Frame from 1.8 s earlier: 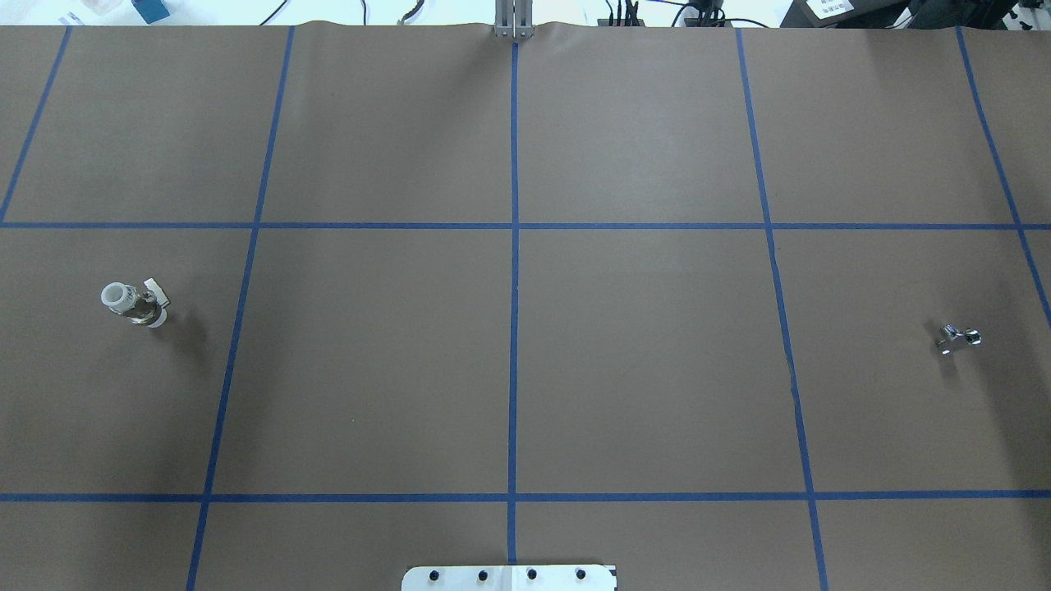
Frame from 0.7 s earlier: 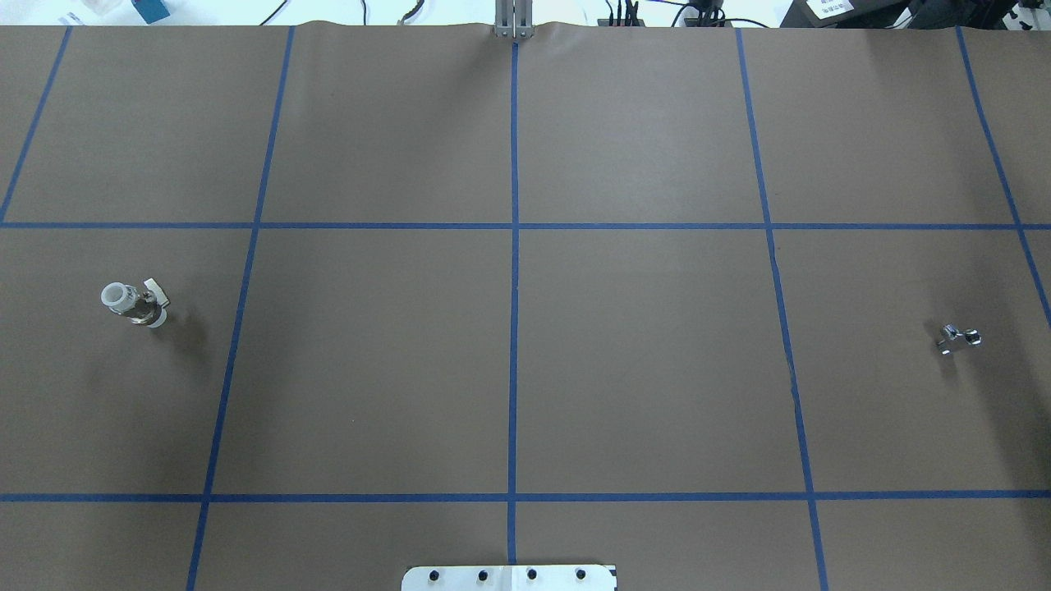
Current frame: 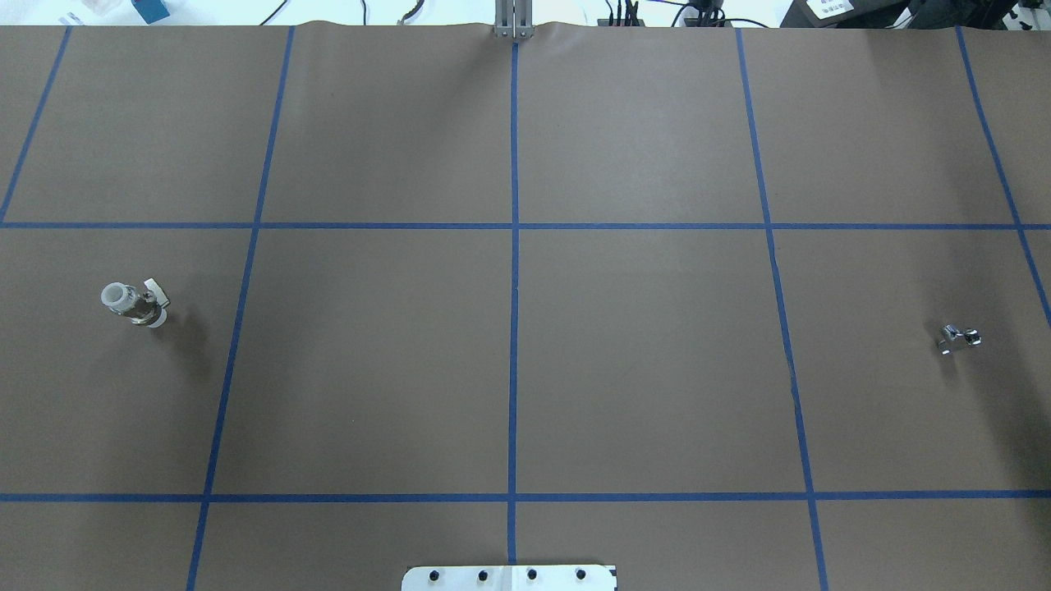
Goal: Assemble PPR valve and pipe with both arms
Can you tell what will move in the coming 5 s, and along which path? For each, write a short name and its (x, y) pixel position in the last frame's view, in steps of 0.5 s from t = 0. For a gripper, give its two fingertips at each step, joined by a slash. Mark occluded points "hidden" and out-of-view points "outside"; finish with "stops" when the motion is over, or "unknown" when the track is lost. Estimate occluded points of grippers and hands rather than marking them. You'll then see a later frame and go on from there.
white PPR valve with handle: (136, 304) (136, 304) (136, 304) (136, 304) (136, 304) (135, 303) (133, 300) (148, 290) (211, 271) (342, 284) (452, 292)
robot's left gripper: outside (19, 215)/(58, 246) (73, 253)/(113, 288) (94, 276)/(133, 312) (108, 282)/(146, 317) (115, 283)/(149, 313) (121, 288)/(142, 306) (127, 283)/(147, 300) (189, 257)/(215, 268) (325, 266)/(355, 271) (451, 284)/(485, 285)

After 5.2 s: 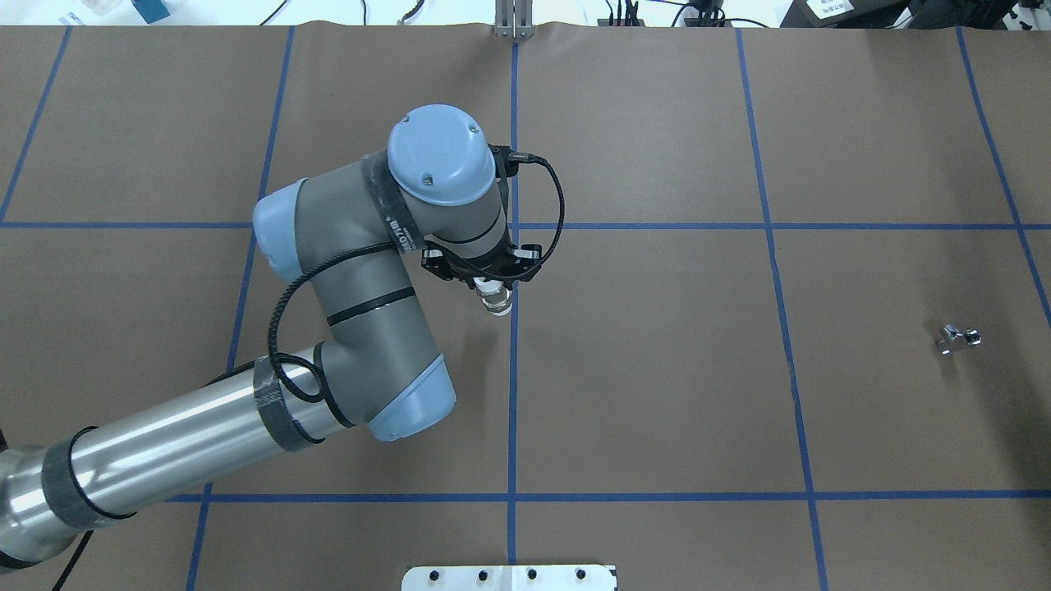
white PPR valve with handle: (491, 292) (505, 304) (511, 312) stops
robot's left gripper: (476, 284)/(509, 285) (490, 296)/(522, 297) (491, 304)/(527, 305) (482, 300)/(542, 304) (441, 285)/(509, 299) (245, 228)/(311, 261) (1, 154)/(61, 198) outside outside stops
robot's right gripper: outside outside outside outside outside outside (1013, 273)/outside (986, 310)/(1041, 297) (964, 338)/(1016, 320) (939, 343)/(988, 323) (938, 350)/(985, 331)

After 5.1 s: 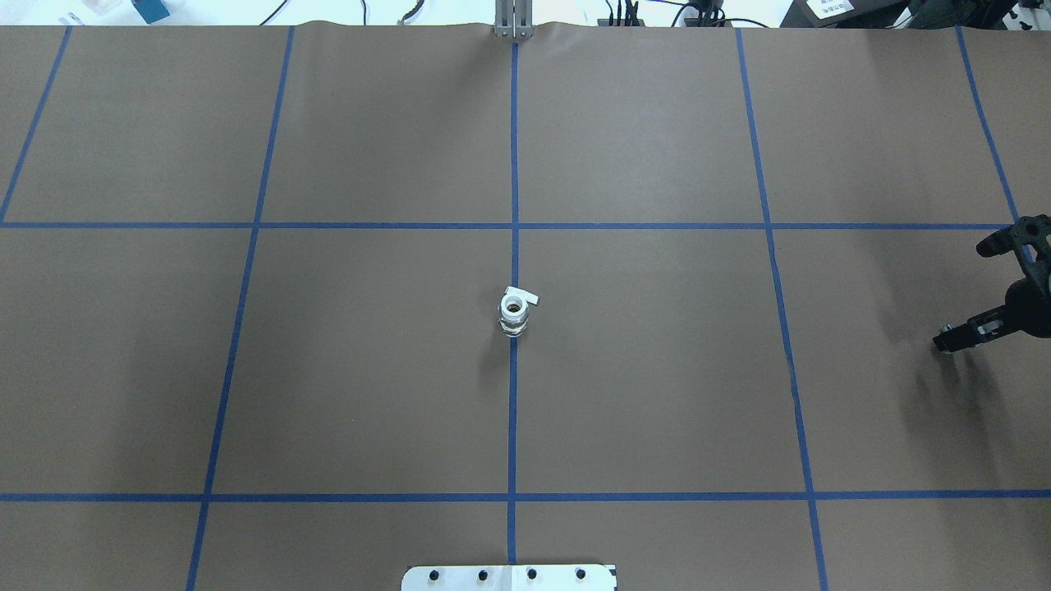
small chrome pipe fitting: (957, 340) (957, 340) (940, 325) (872, 270) (762, 228) (633, 234) (545, 257) (526, 285) (519, 292) stops
robot's right gripper: (939, 351)/(985, 332) (949, 349)/(968, 341) (939, 335)/(953, 329) (868, 271)/(885, 268) (745, 222)/(765, 224) (613, 228)/(634, 236) (539, 256)/(558, 265) (520, 281)/(539, 290) (515, 289)/(533, 298) (508, 289)/(526, 297) (506, 290)/(524, 299)

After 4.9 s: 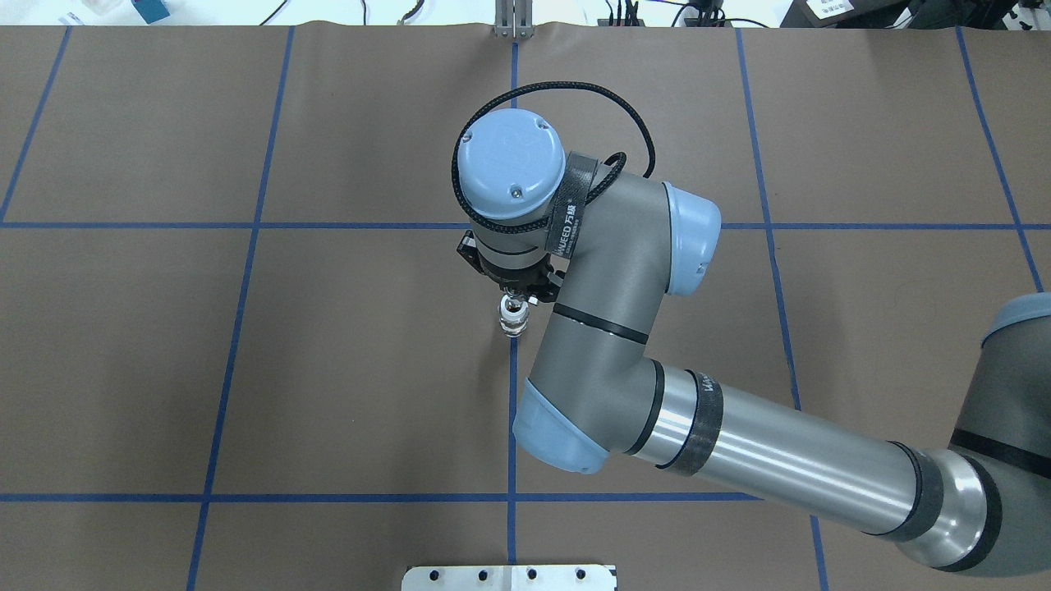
robot's right gripper: (506, 290)/(524, 298) (505, 295)/(523, 303) (505, 297)/(523, 305) (505, 303)/(523, 310) (504, 305)/(522, 312) (503, 303)/(521, 311) (482, 287)/(541, 311) (478, 284)/(541, 309) (519, 230)/(585, 254) (702, 169)/(773, 179) (938, 180)/(1008, 170)

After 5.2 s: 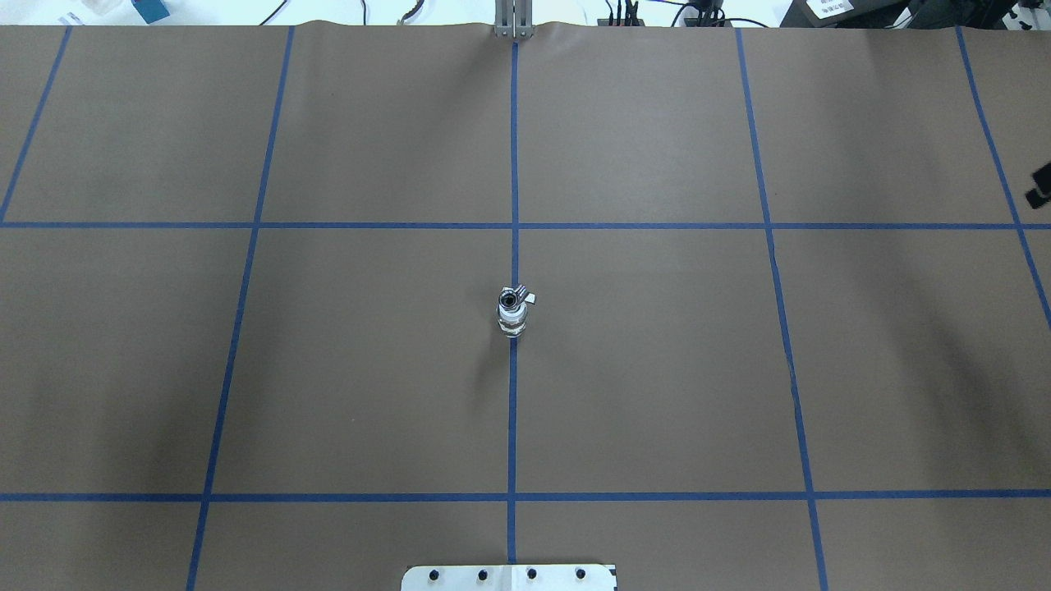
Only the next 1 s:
robot's right gripper: (1032, 209)/outside outside outside

